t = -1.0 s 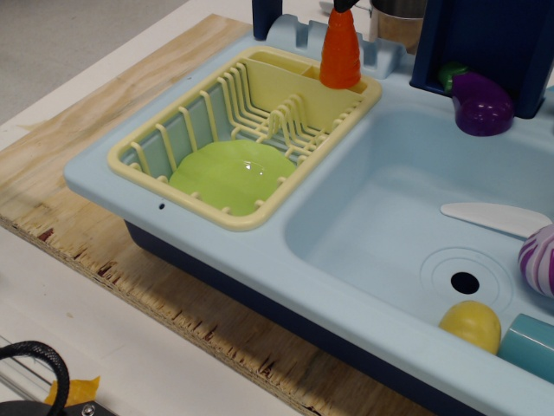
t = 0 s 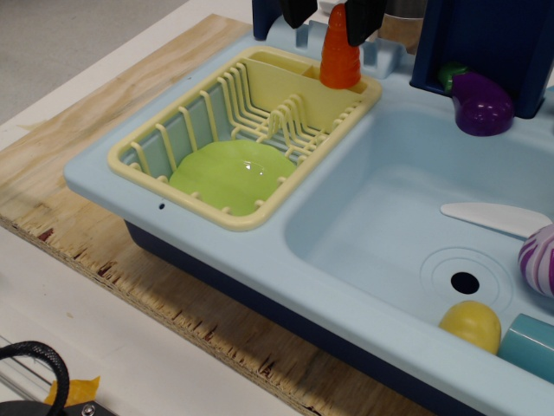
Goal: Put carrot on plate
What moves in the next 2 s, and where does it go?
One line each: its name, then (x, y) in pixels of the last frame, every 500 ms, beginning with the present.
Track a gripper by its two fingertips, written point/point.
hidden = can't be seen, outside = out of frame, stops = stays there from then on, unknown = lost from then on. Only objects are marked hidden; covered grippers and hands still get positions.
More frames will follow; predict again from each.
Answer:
orange toy carrot: (340, 51) (341, 53) (338, 55) (294, 76) (243, 132)
black robot gripper: (294, 28)/(355, 45) (309, 50)/(351, 62) (308, 58)/(343, 68) (263, 80)/(302, 89) (209, 142)/(254, 146)

